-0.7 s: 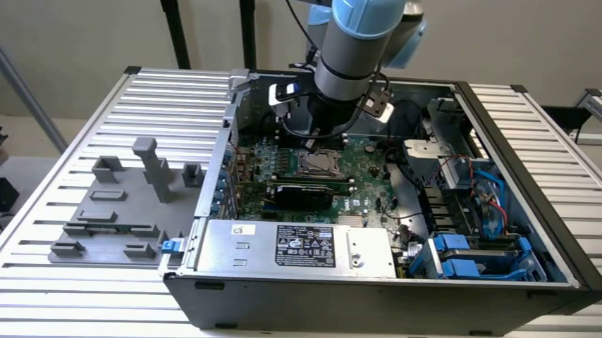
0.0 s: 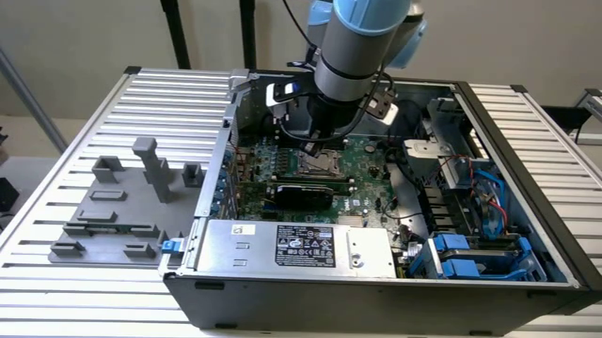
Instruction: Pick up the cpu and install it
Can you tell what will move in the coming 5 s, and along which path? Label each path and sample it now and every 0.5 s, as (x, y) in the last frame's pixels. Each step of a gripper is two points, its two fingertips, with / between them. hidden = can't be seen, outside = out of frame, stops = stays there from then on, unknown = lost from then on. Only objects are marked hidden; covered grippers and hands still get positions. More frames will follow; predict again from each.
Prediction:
metal CPU socket lever: (322, 164) (320, 165) (318, 166) (317, 167) (315, 169) (314, 170) stops
gripper: (314, 156)/(314, 156) (310, 157)/(310, 157) (305, 157)/(305, 157) (303, 158)/(303, 158) (300, 162)/(300, 161) (297, 165)/(298, 165) (296, 168)/(296, 168) stops

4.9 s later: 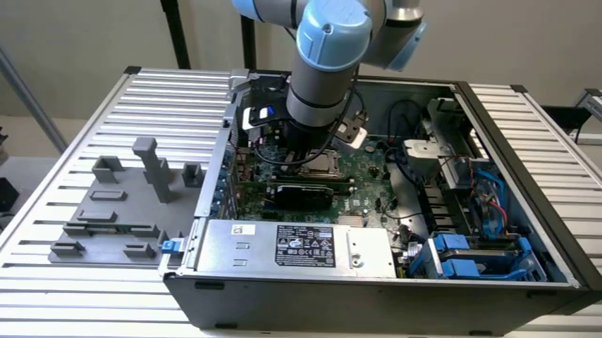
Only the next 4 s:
gripper: (294, 172)/(294, 171) (294, 171)/(294, 171) (294, 172)/(294, 172) (294, 173)/(294, 172) (294, 168)/(294, 167) (295, 160)/(295, 160) (295, 155)/(295, 154) stops

